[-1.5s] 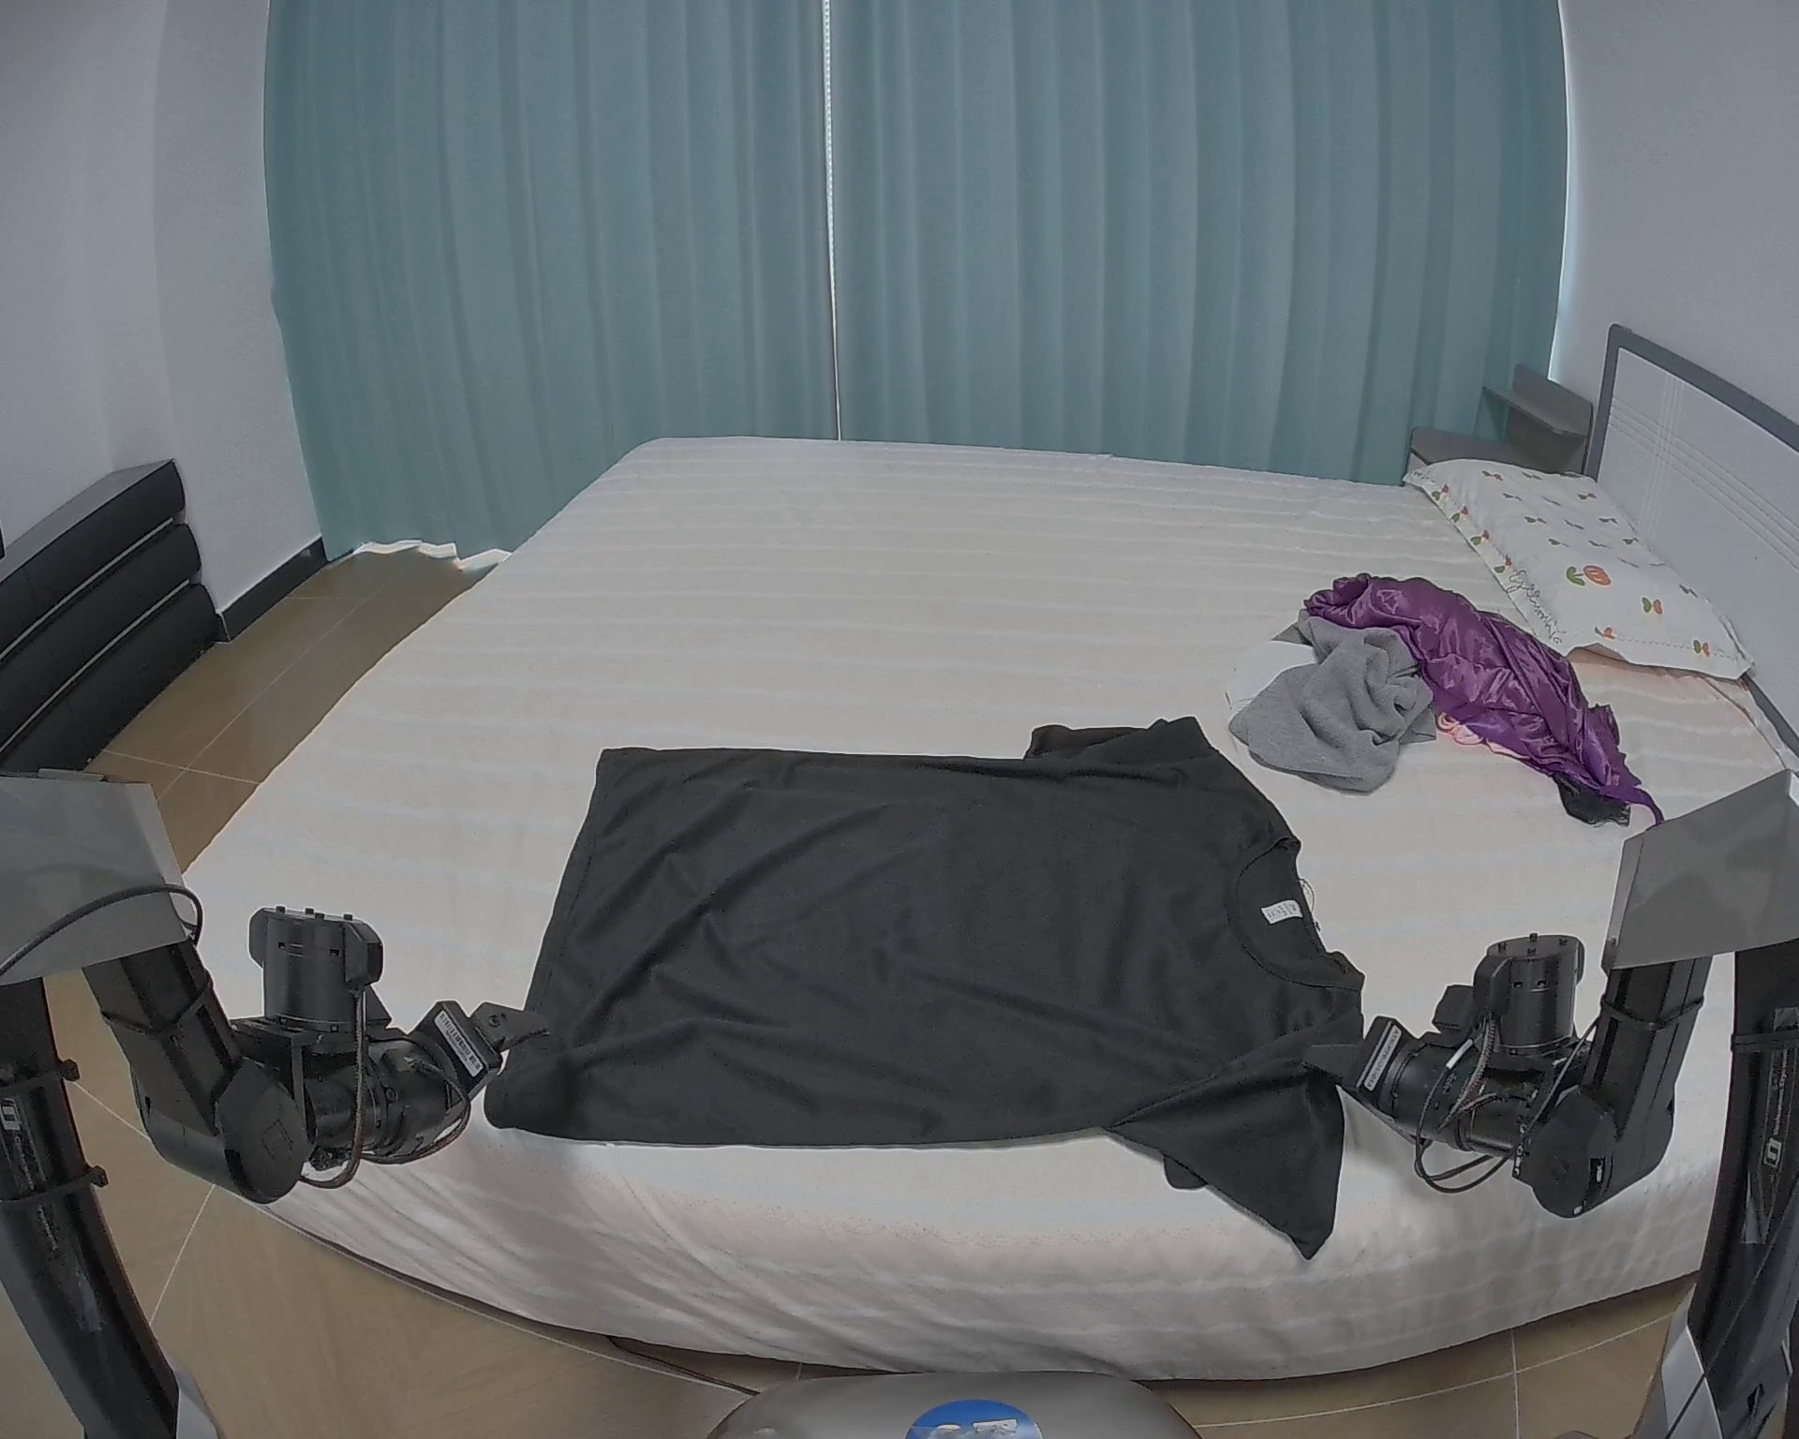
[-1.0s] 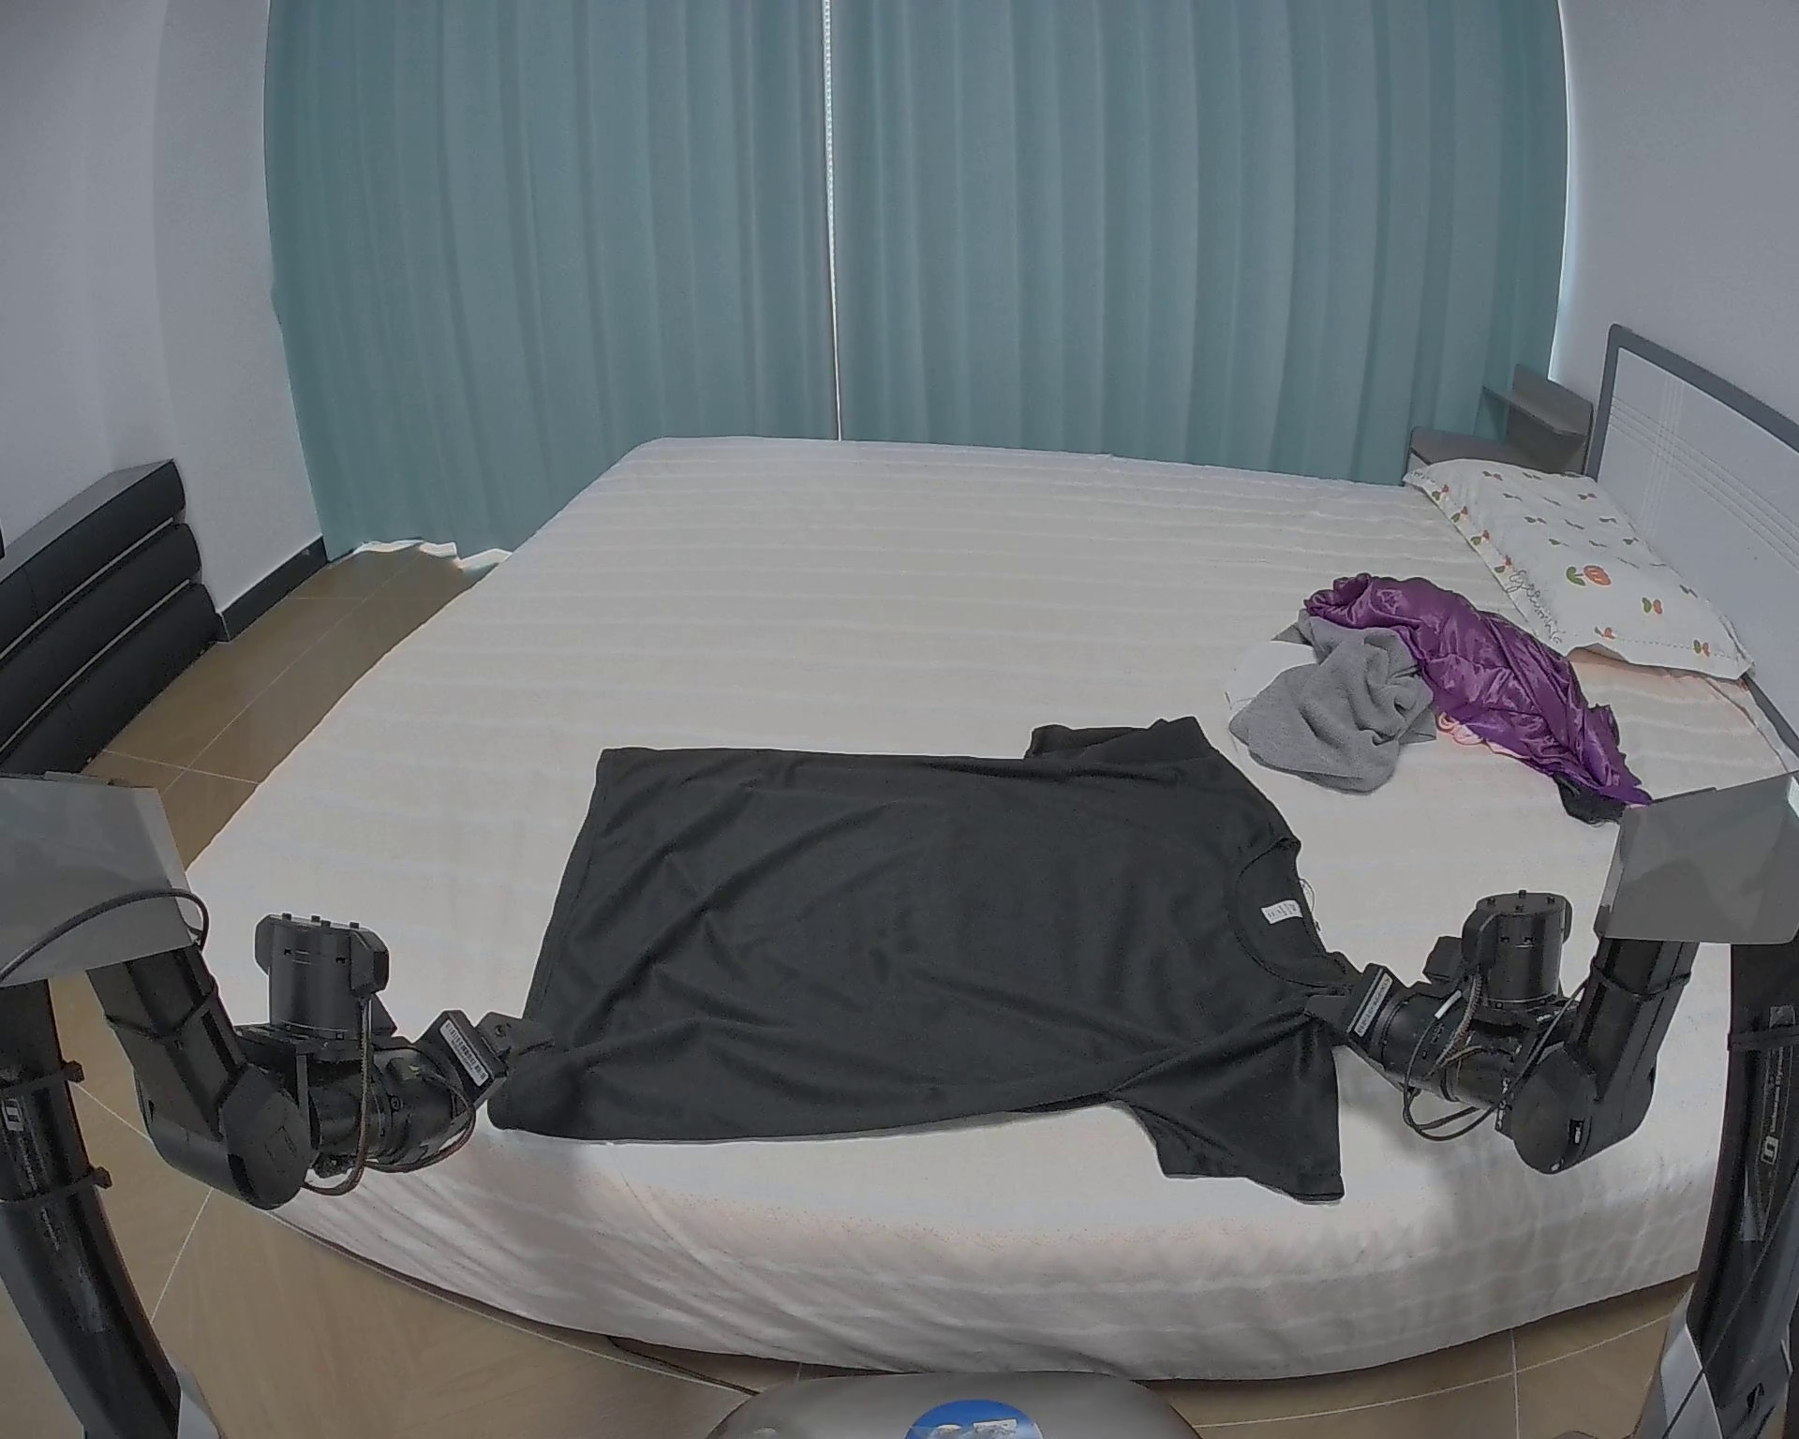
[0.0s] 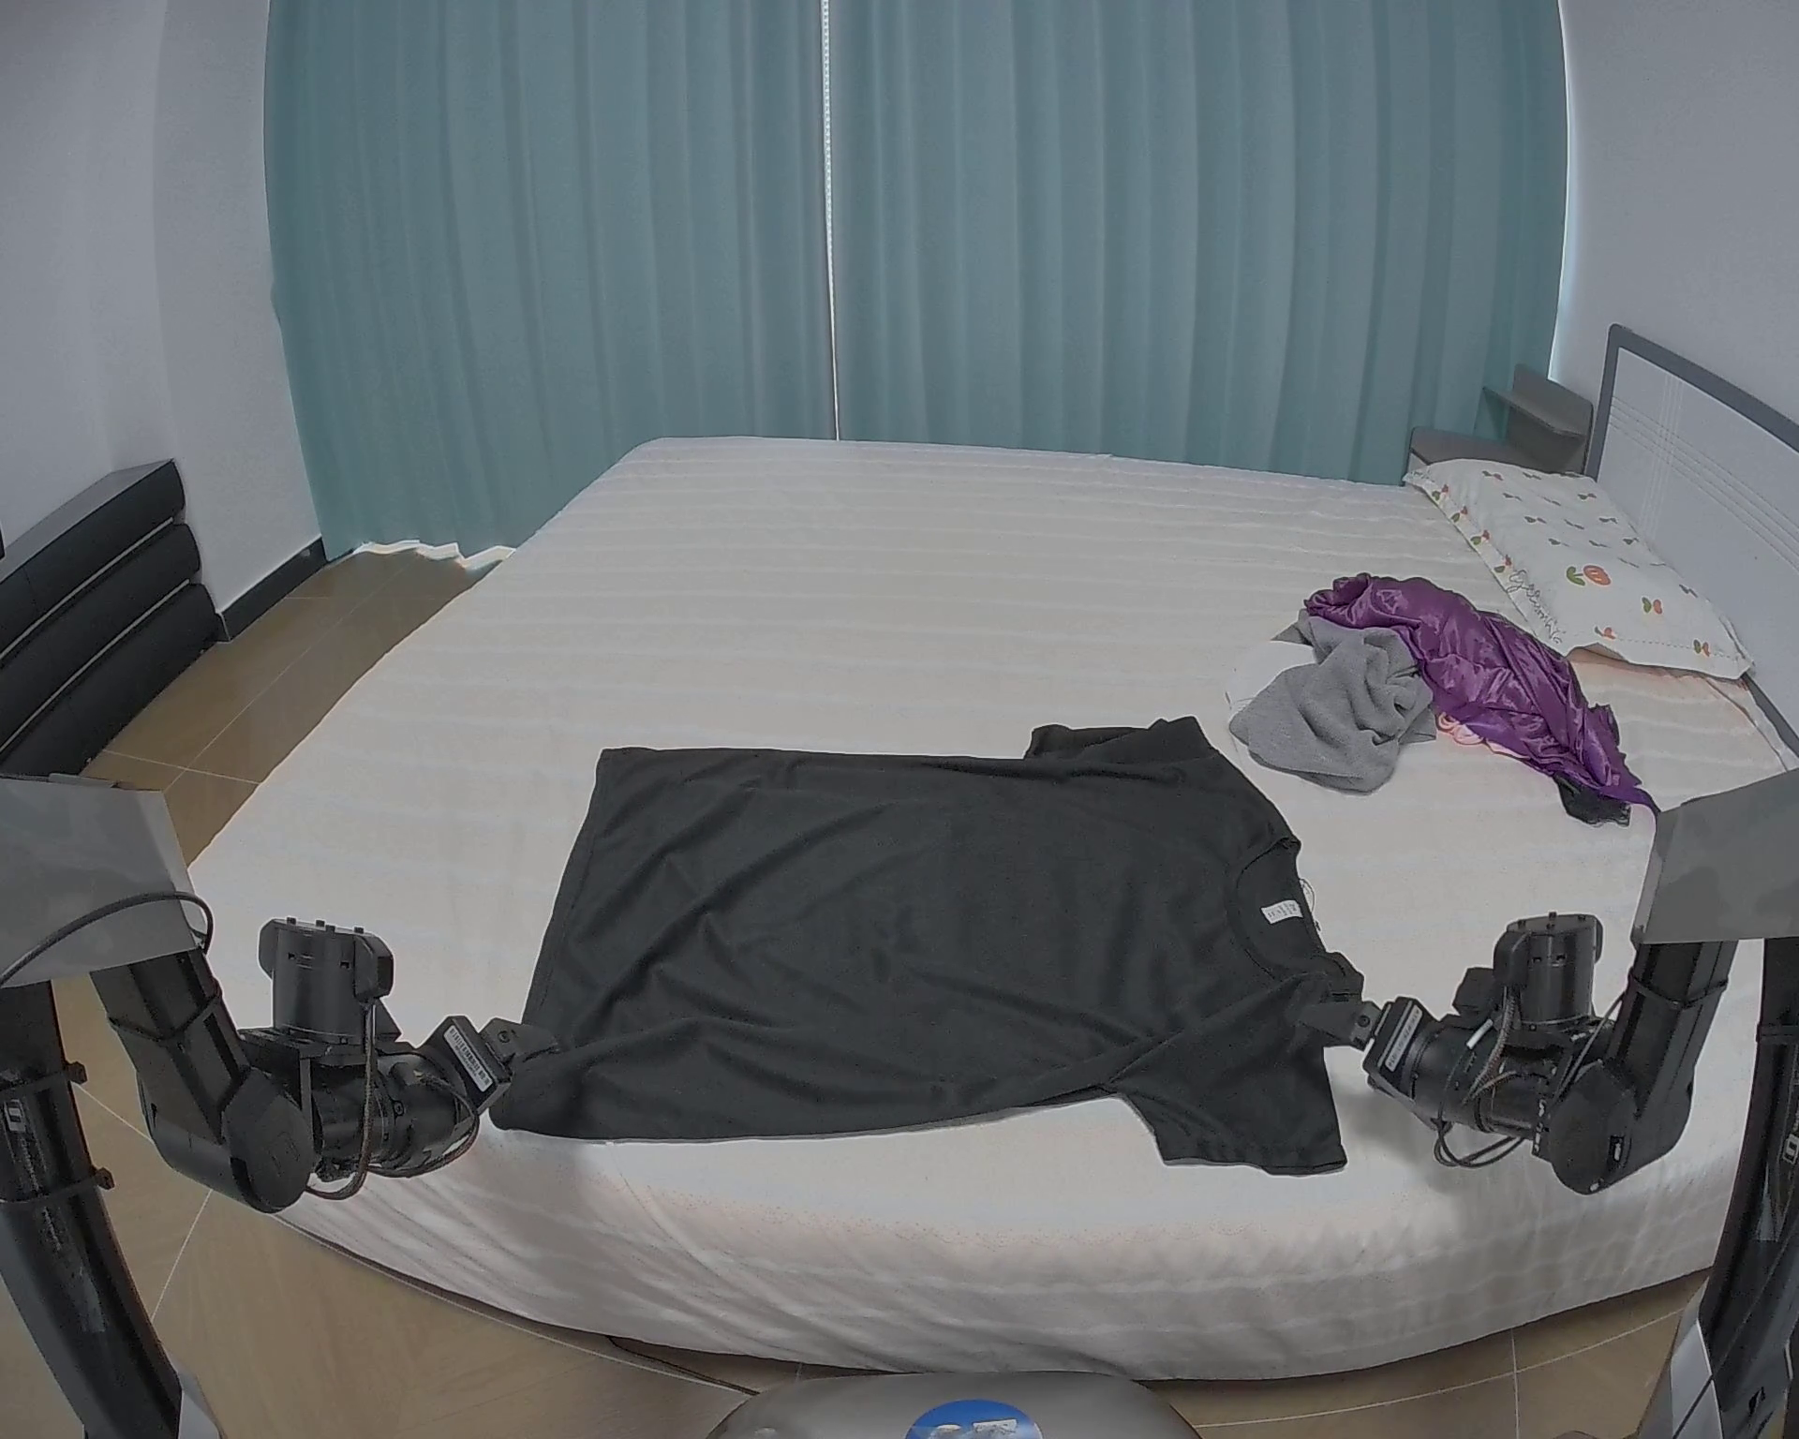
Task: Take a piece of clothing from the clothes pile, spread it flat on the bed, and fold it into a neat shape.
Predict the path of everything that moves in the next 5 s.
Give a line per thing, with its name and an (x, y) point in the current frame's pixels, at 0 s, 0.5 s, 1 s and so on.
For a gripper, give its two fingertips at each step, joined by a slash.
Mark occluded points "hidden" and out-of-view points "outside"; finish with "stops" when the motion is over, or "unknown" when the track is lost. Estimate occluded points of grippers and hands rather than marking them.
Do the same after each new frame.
robot's left gripper: (472, 1118)/(549, 1041) (471, 1119)/(549, 1041) (471, 1119)/(549, 1041) (478, 1129)/(558, 1054) (501, 1154)/(588, 1084) (520, 1176)/(612, 1111) (505, 1162)/(597, 1097) (525, 1113)/(541, 1100) (485, 1071)/(490, 1068) (468, 1104)/(474, 1101) (479, 1135)/(485, 1133)
robot's right gripper: (1305, 1015)/(1371, 1073) (1274, 1119)/(1346, 1183) (1252, 1095)/(1319, 1163) (1303, 1133)/(1306, 1138) (1330, 1128)/(1333, 1133) (1351, 1101)/(1354, 1106) (1367, 1074)/(1369, 1079) (1364, 1080)/(1366, 1084) (1366, 1080)/(1369, 1085) (1358, 1171)/(1362, 1175) (1310, 1244)/(1336, 1253)

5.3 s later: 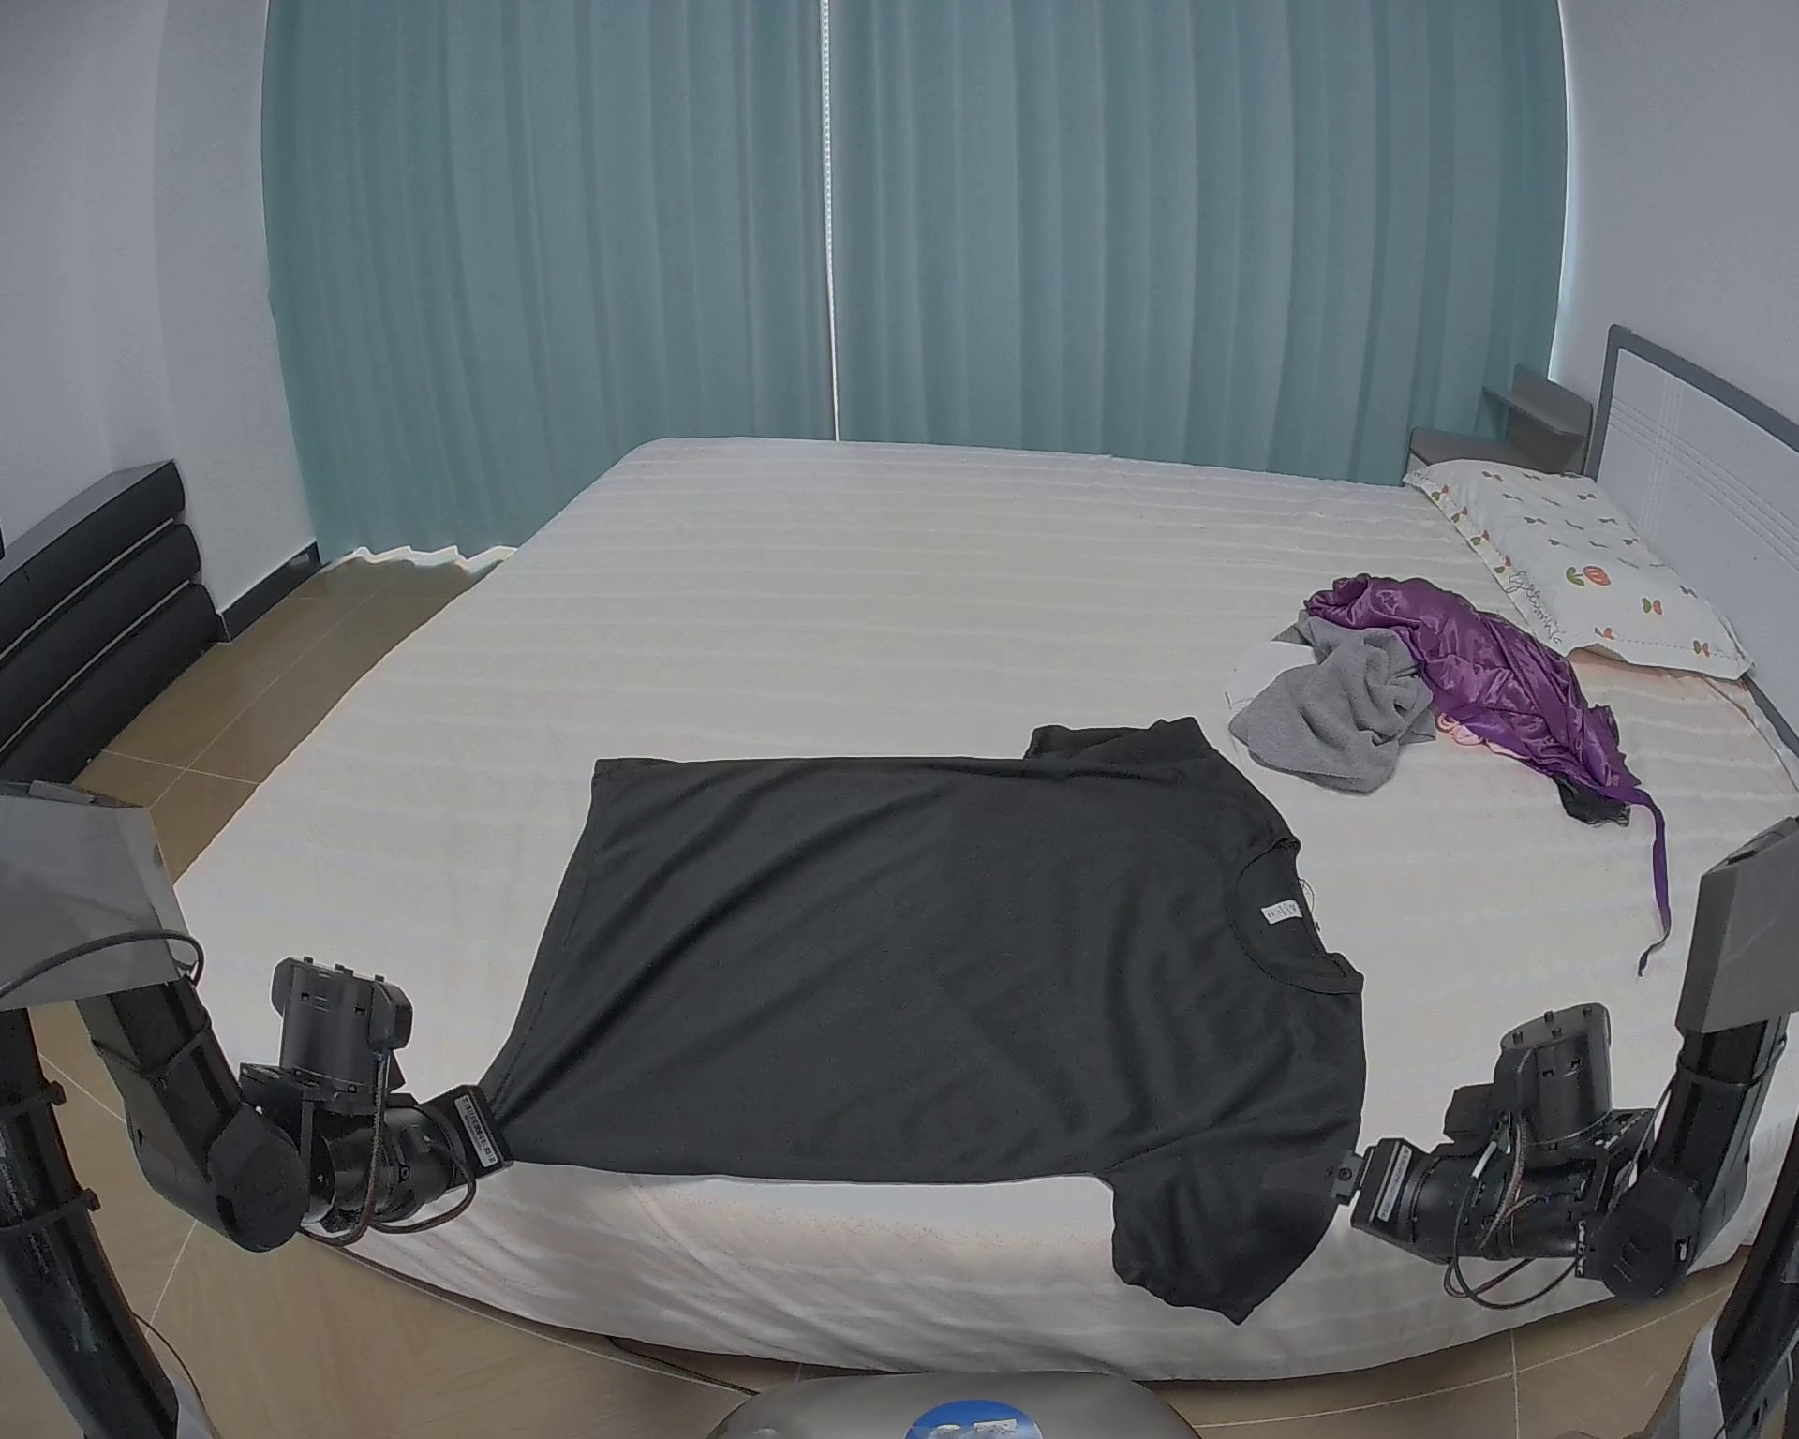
black T-shirt: (959, 978) (959, 978) (959, 978) (961, 981) (961, 981) (956, 981) (978, 984) (997, 1008) (1001, 1043) (1003, 1071) (1003, 1071)
robot's left gripper: (483, 1143)/(489, 1140) (484, 1145)/(490, 1143) (485, 1151)/(492, 1148) (489, 1160)/(494, 1158) (452, 1162)/(552, 1112) (432, 1099)/(522, 1032) (444, 1090)/(526, 1011) (452, 1093)/(533, 1014) (461, 1034)/(539, 950) (502, 897)/(577, 812) (551, 836)/(621, 759)
robot's right gripper: (1274, 1178)/(1359, 1220) (1296, 1087)/(1366, 1143) (1345, 1140)/(1350, 1143) (1364, 1146)/(1368, 1149) (1334, 1095)/(1396, 1149) (1365, 1067)/(1413, 1148) (1367, 1062)/(1414, 1143) (1362, 1064)/(1410, 1145) (1359, 1066)/(1407, 1147) stops

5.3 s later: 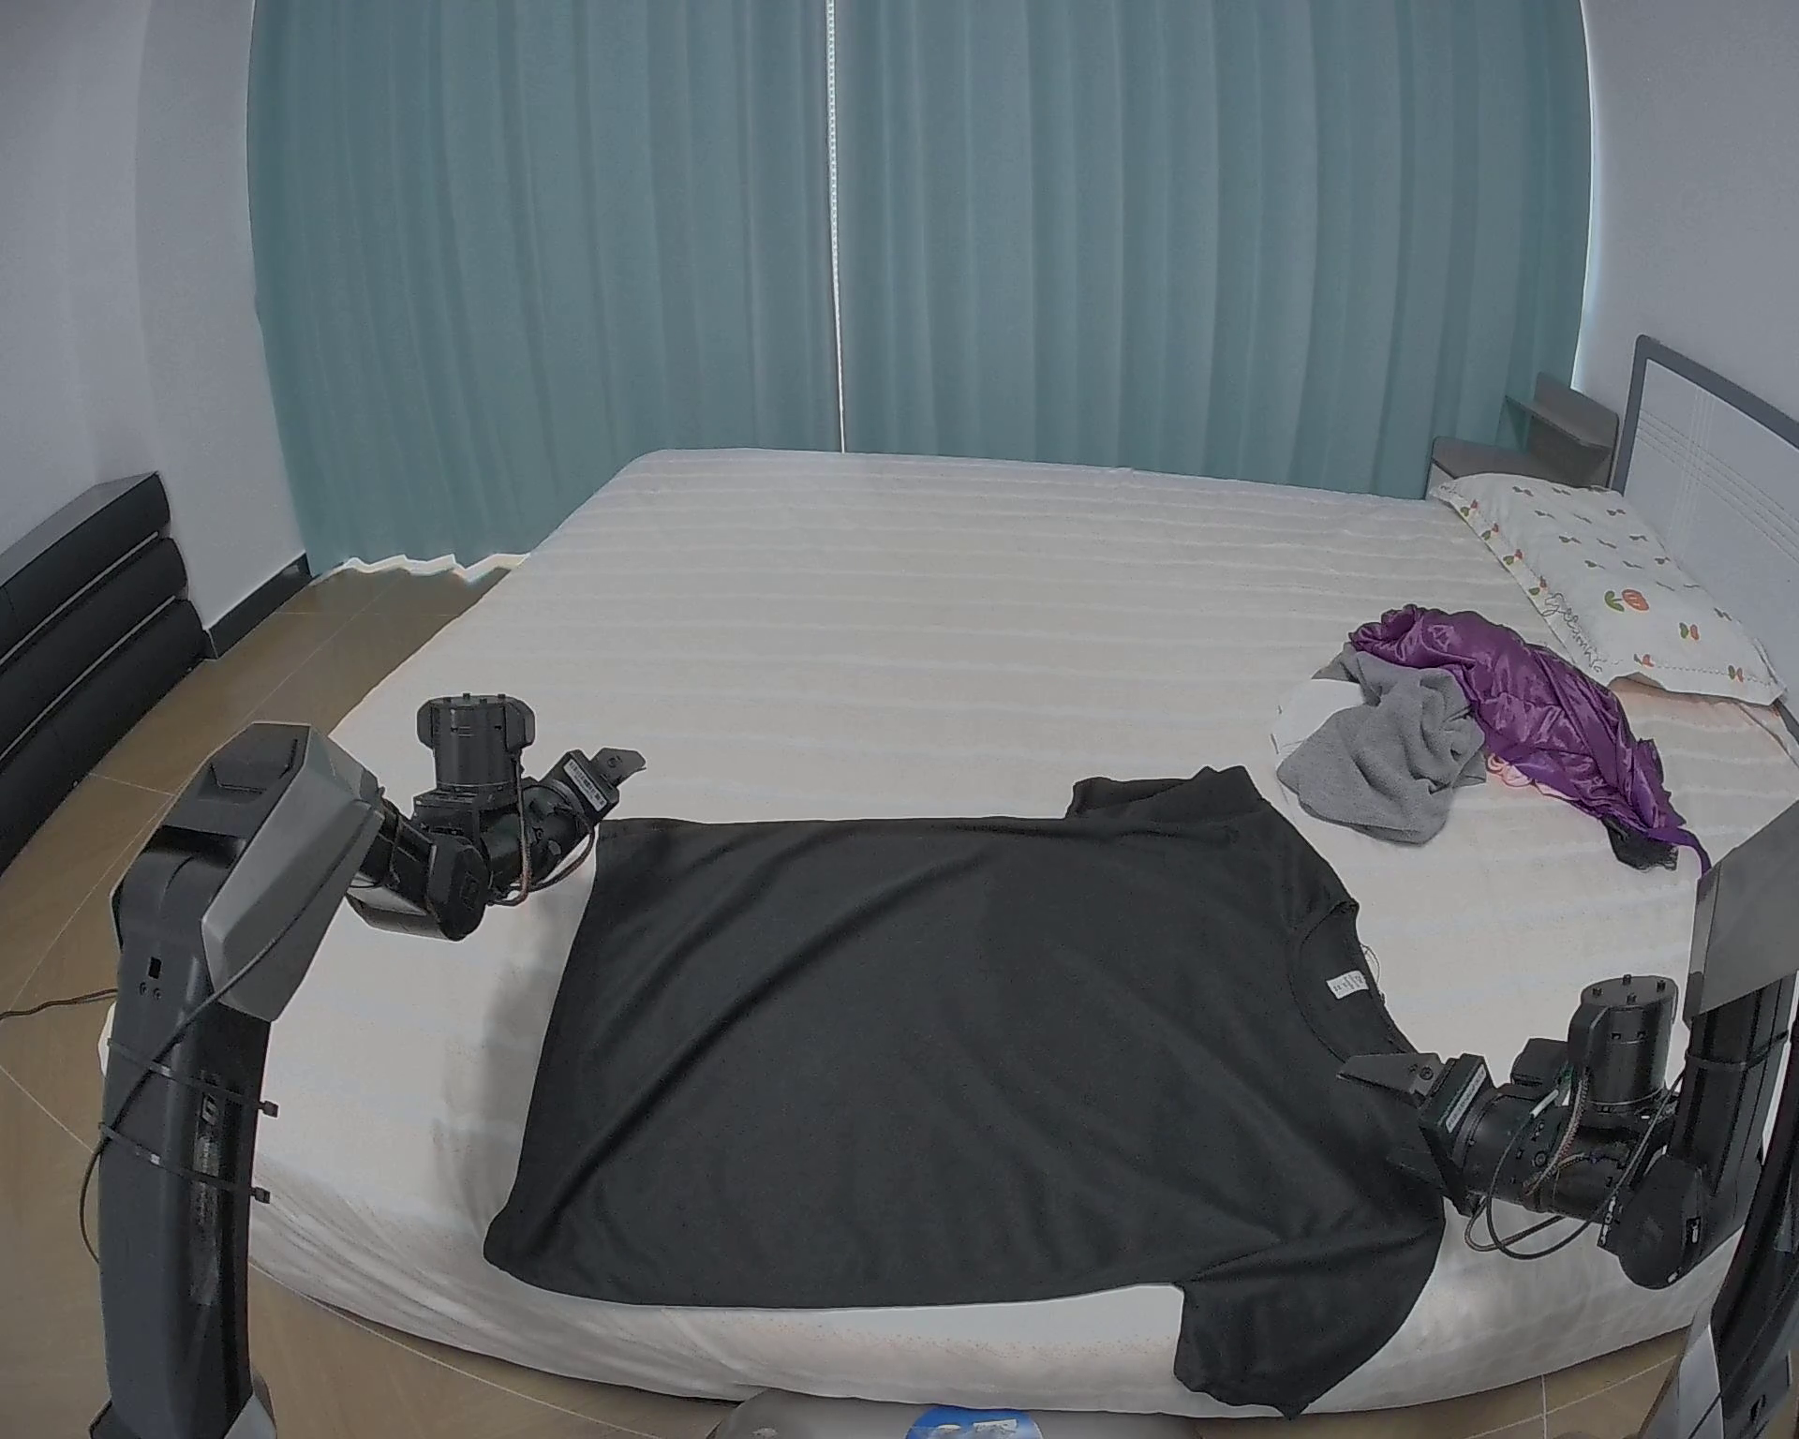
black T-shirt: (1003, 1071) (1003, 1071) (1003, 1071) (998, 1065) (993, 1057) (989, 1055) (989, 1056) (989, 1050) (985, 1009) stops
robot's left gripper: (569, 832)/(638, 761) (589, 864)/(658, 797) (619, 832)/(624, 827) (602, 798)/(605, 794) (585, 780)/(589, 776) (569, 796)/(601, 762) (535, 857)/(595, 779) (501, 960)/(564, 871) (497, 1093)/(574, 1014) (485, 1144)/(570, 1076) (515, 1124)/(531, 1111)

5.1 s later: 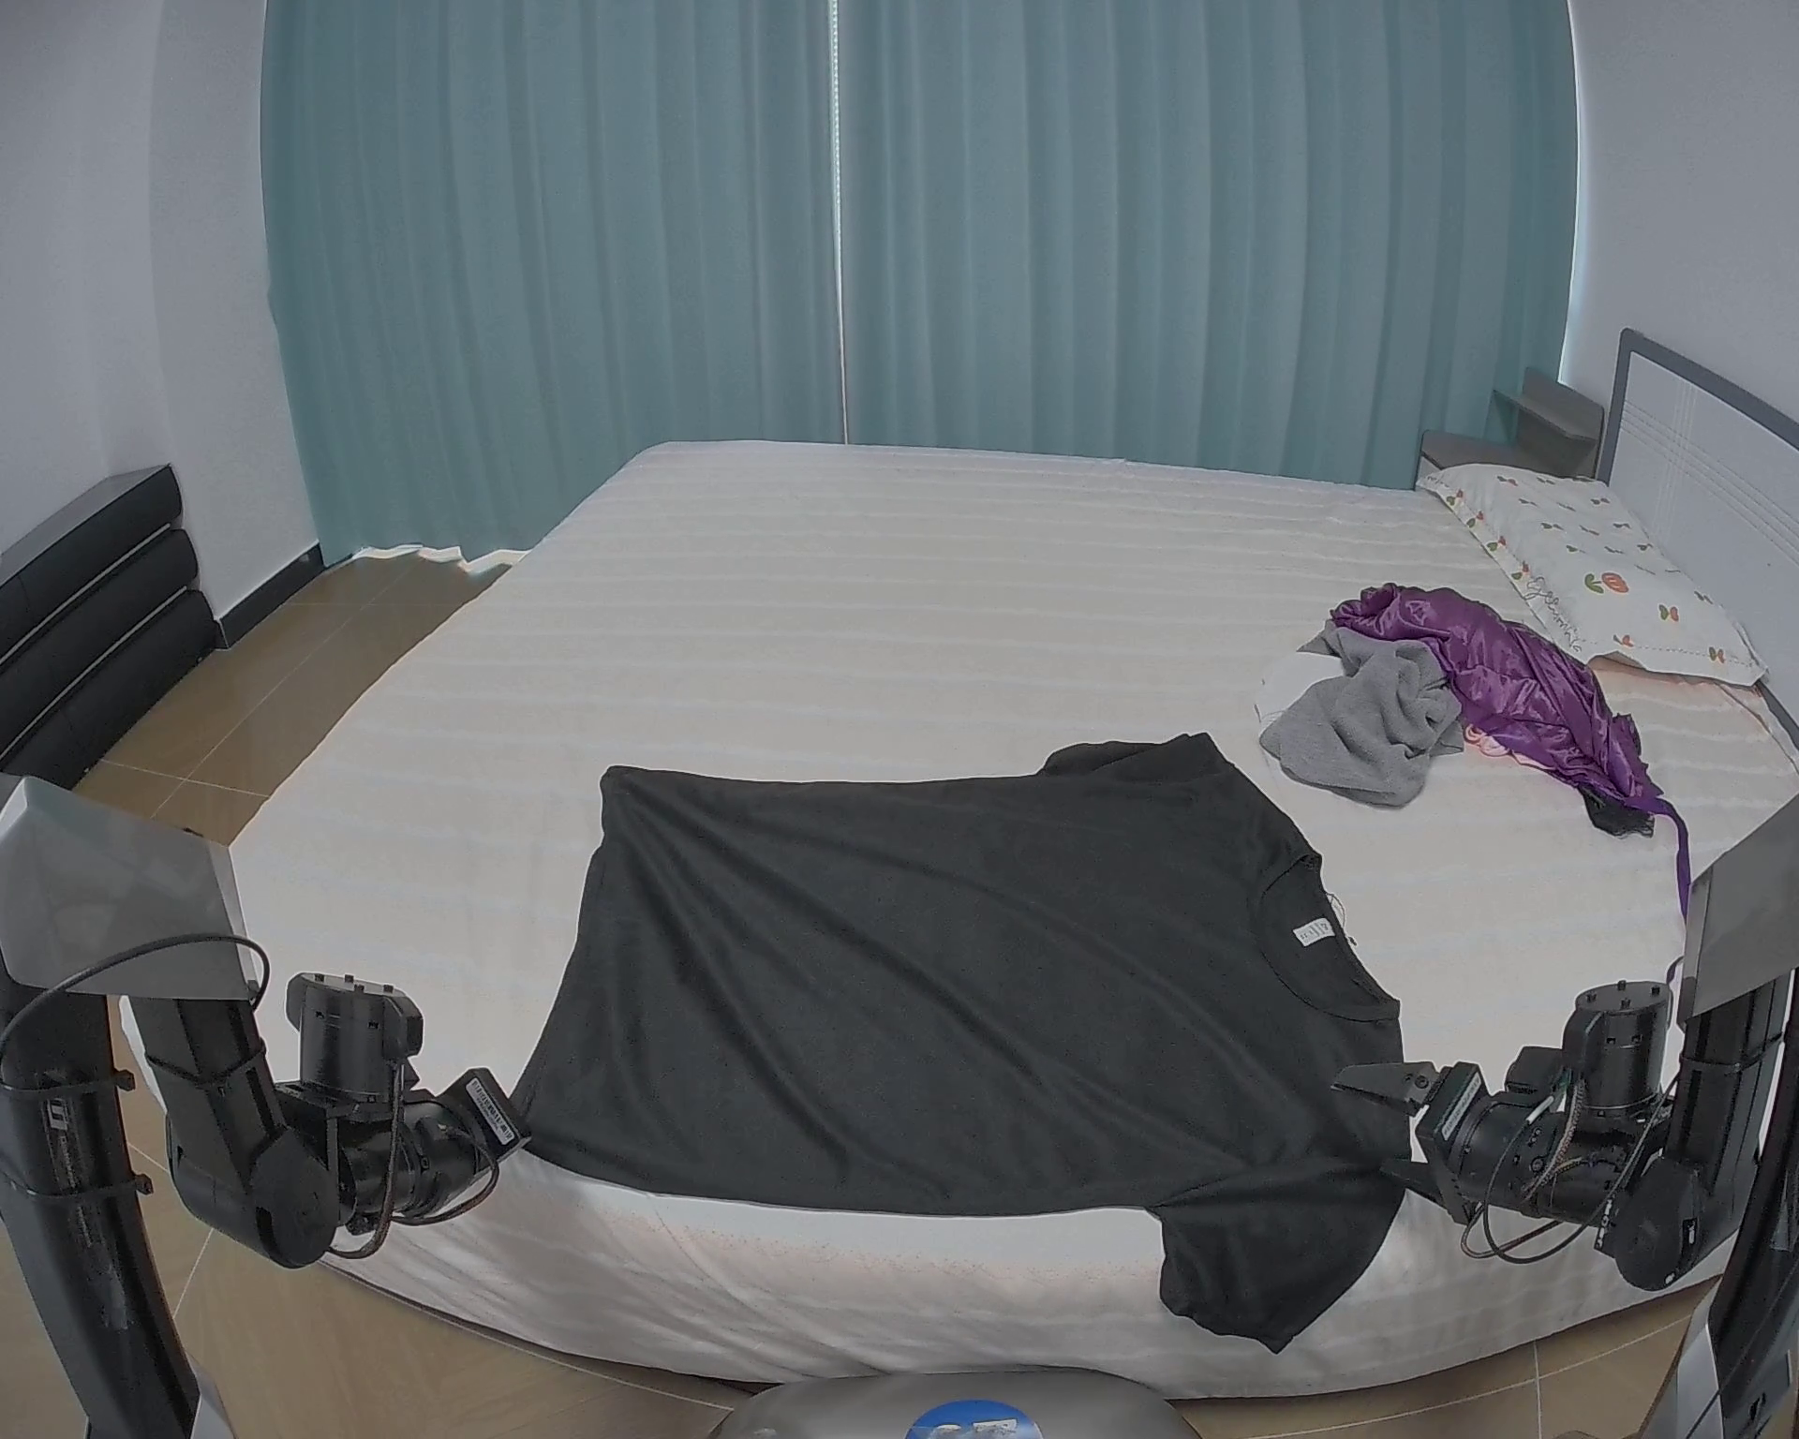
robot's left gripper: (515, 1126)/(520, 1122) (495, 1148)/(500, 1144) (470, 1179)/(554, 1113) (499, 1167)/(589, 1117) (529, 1141)/(544, 1130) (519, 1141)/(524, 1137) stops
robot's right gripper: (1342, 1081)/(1387, 1164) (1343, 1077)/(1388, 1161) (1343, 1077)/(1388, 1160) (1343, 1076)/(1388, 1159) (1343, 1076)/(1388, 1159) (1346, 1077)/(1395, 1157) (1369, 1066)/(1423, 1140) (1374, 1077)/(1432, 1144) (1377, 1104)/(1380, 1107) (1366, 1034)/(1369, 1038) (1345, 987)/(1403, 1055)

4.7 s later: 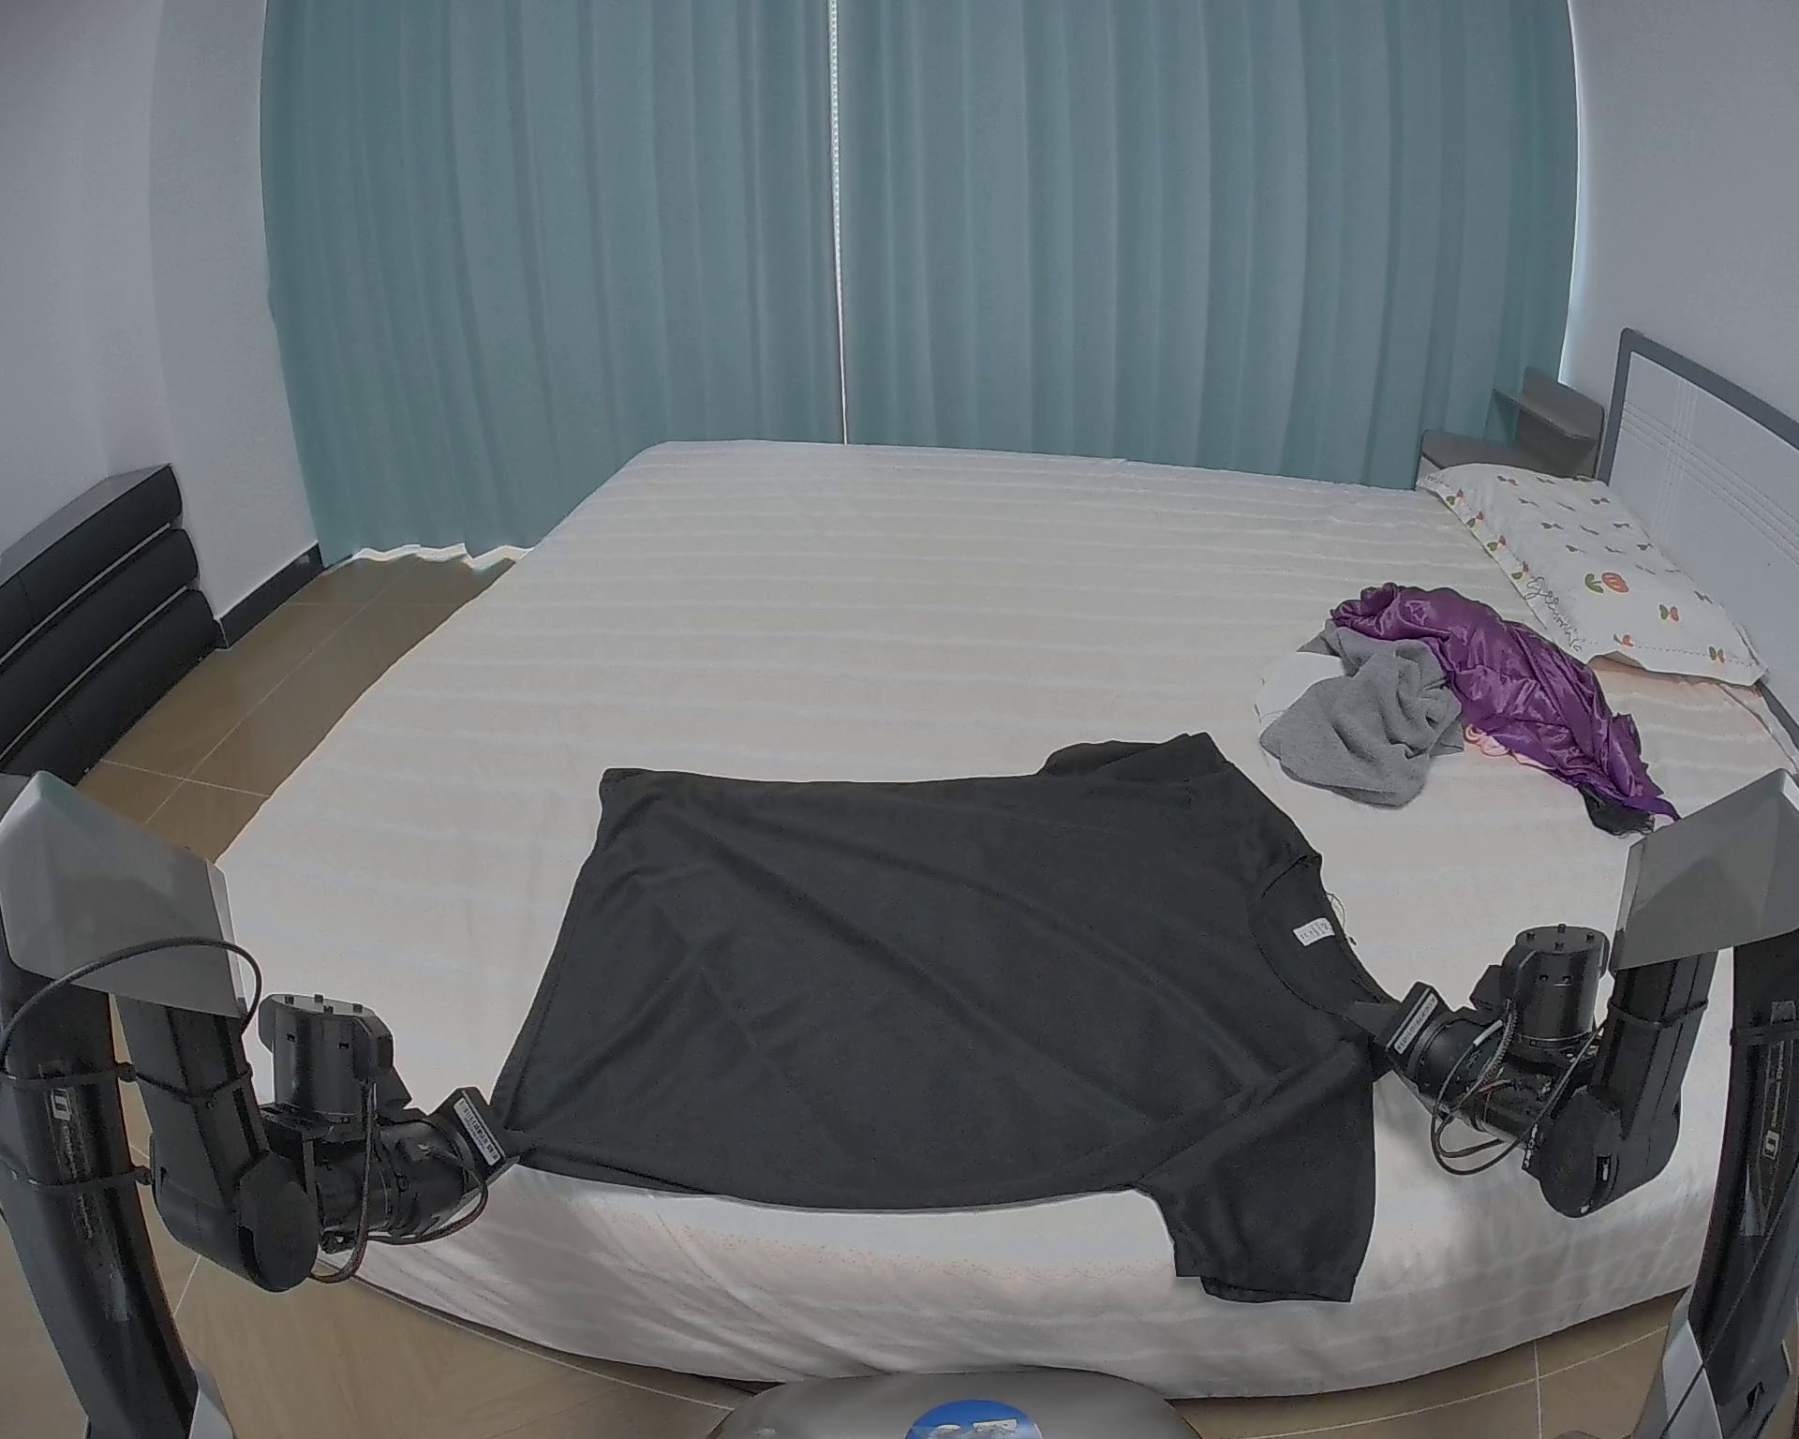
black T-shirt: (973, 995) (973, 995) (973, 995) (973, 995) (973, 995) (974, 999) (975, 1013) (977, 1035) (981, 1065) (984, 1093) (987, 1079)
robot's left gripper: (519, 1143)/(524, 1139) (519, 1143)/(524, 1139) (520, 1144)/(524, 1140) (519, 1144)/(524, 1140) (519, 1146)/(524, 1142) (500, 1136)/(505, 1132) (487, 1178)/(493, 1175) (481, 1210)/(487, 1208) (465, 1249)/(472, 1247) (458, 1282)/(465, 1282) (455, 1226)/(461, 1225)
robot's right gripper: (1355, 1015)/(1371, 1034) (1352, 1031)/(1413, 1088) (1317, 1156)/(1387, 1188) (1328, 1161)/(1353, 1171) (1363, 1163)/(1367, 1165) (1383, 1200)/(1387, 1202) (1402, 1230)/(1406, 1232) (1423, 1273)/(1428, 1274) (1434, 1295)/(1439, 1295) (1463, 1308)/(1467, 1308) (1473, 1257)/(1477, 1257)

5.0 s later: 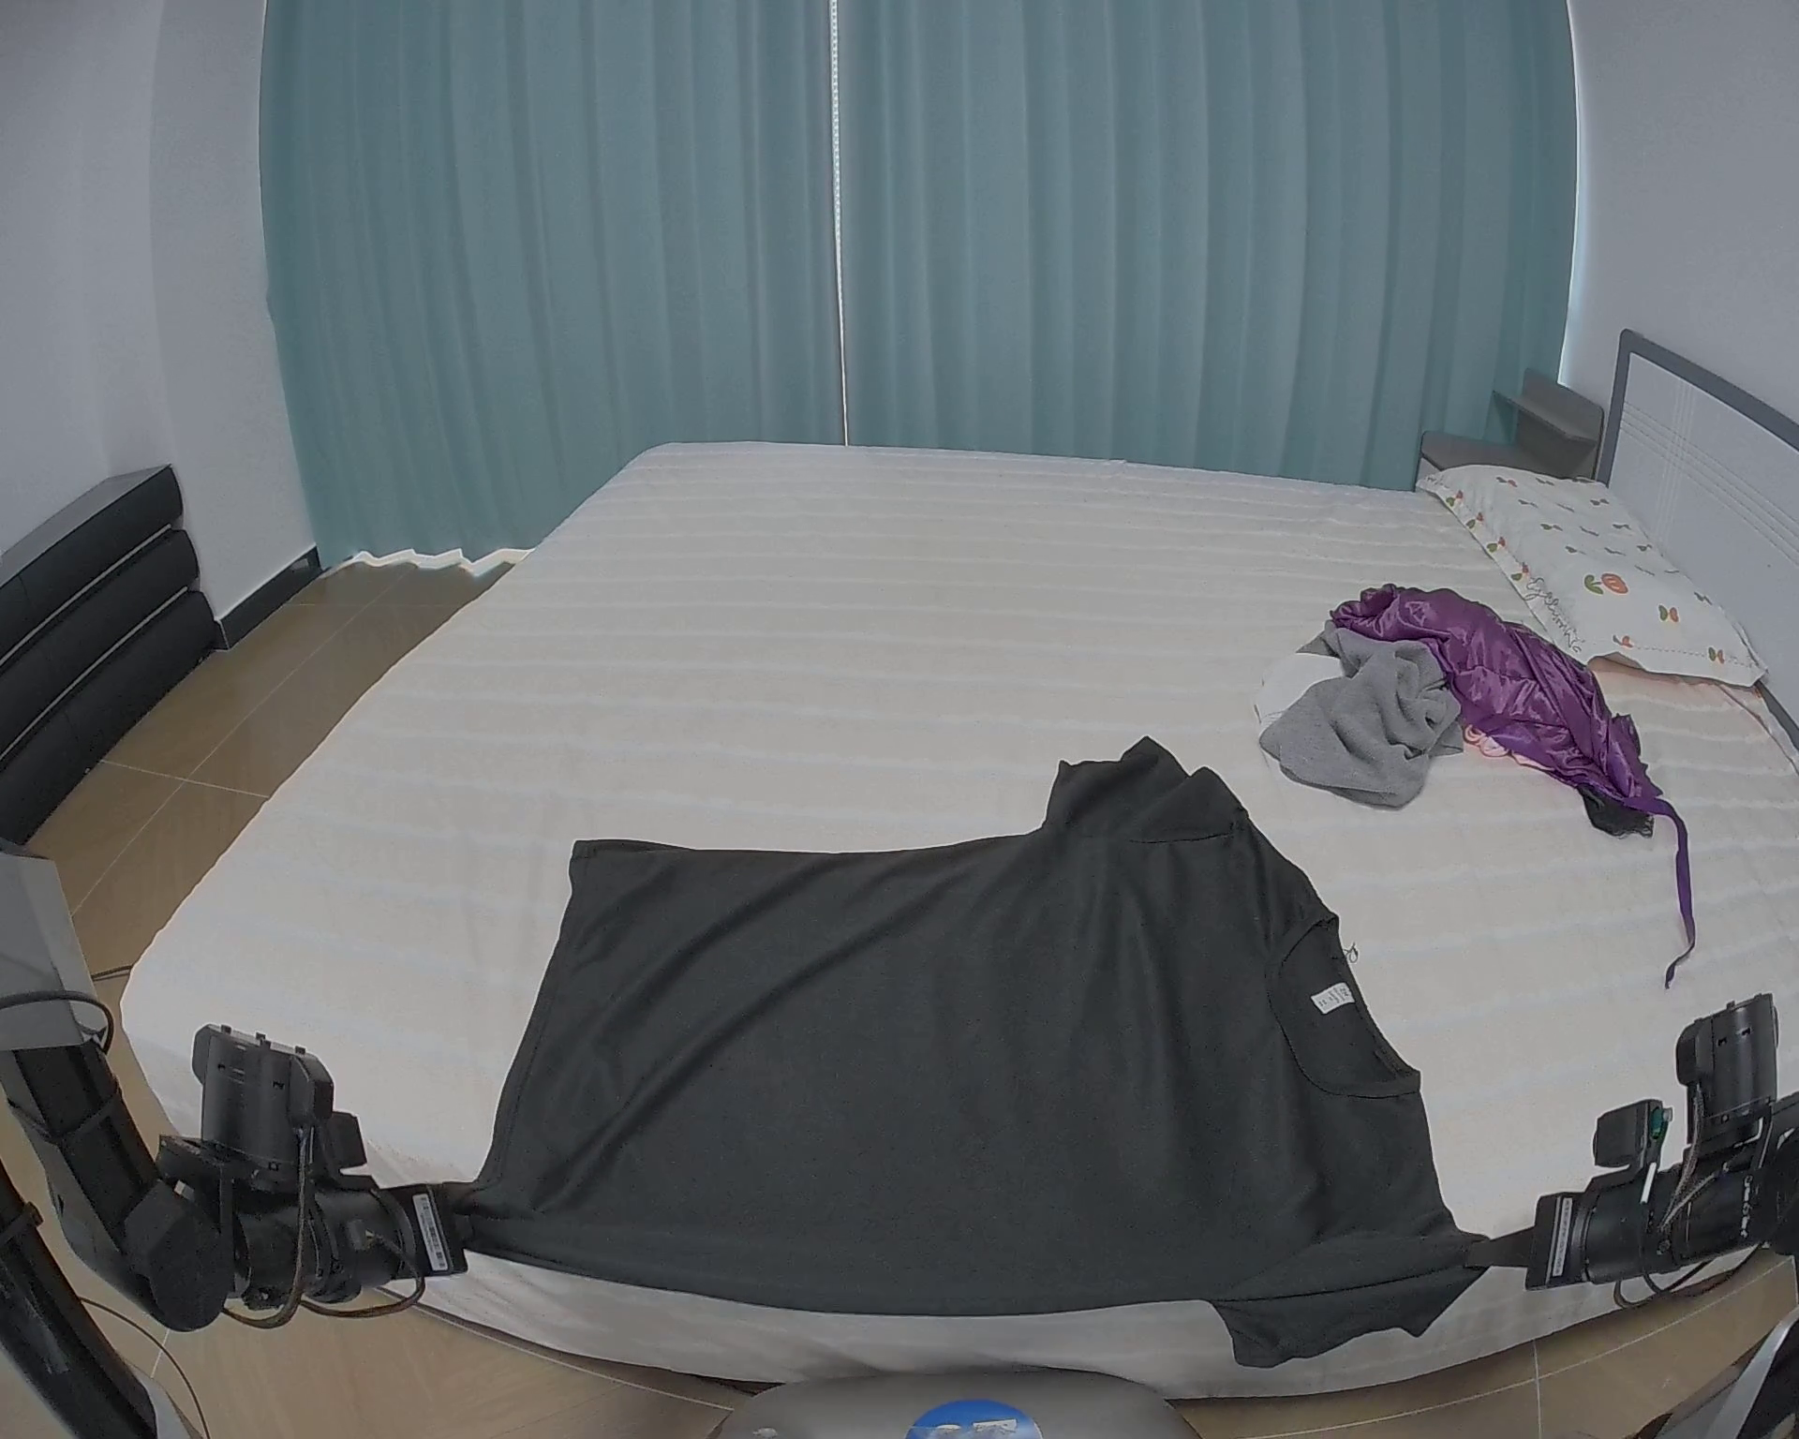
black T-shirt: (987, 1079) (988, 1045) (989, 1017) (986, 1017) (984, 1015) (984, 1015) (984, 1015) (984, 1015) (978, 1022) (967, 1036) (957, 1049)
robot's left gripper: (455, 1226)/(461, 1225) (456, 1099)/(463, 1096) (458, 1083)/(465, 1079) (477, 1061)/(483, 1058) (509, 1042)/(515, 1039) (530, 1031)/(544, 1023) (481, 1038)/(569, 966) (488, 1056)/(565, 965) (506, 1067)/(586, 978) (501, 1063)/(584, 978) (491, 1115)/(588, 1042)
robot's right gripper: (1473, 1257)/(1477, 1257) (1469, 1130)/(1473, 1132) (1466, 1094)/(1470, 1096) (1441, 1068)/(1446, 1070) (1408, 1046)/(1413, 1049) (1372, 1041)/(1392, 1053) (1352, 973)/(1415, 1043) (1371, 976)/(1407, 1073) (1363, 1010)/(1399, 1108) (1356, 1026)/(1394, 1123) (1351, 1037)/(1390, 1132)

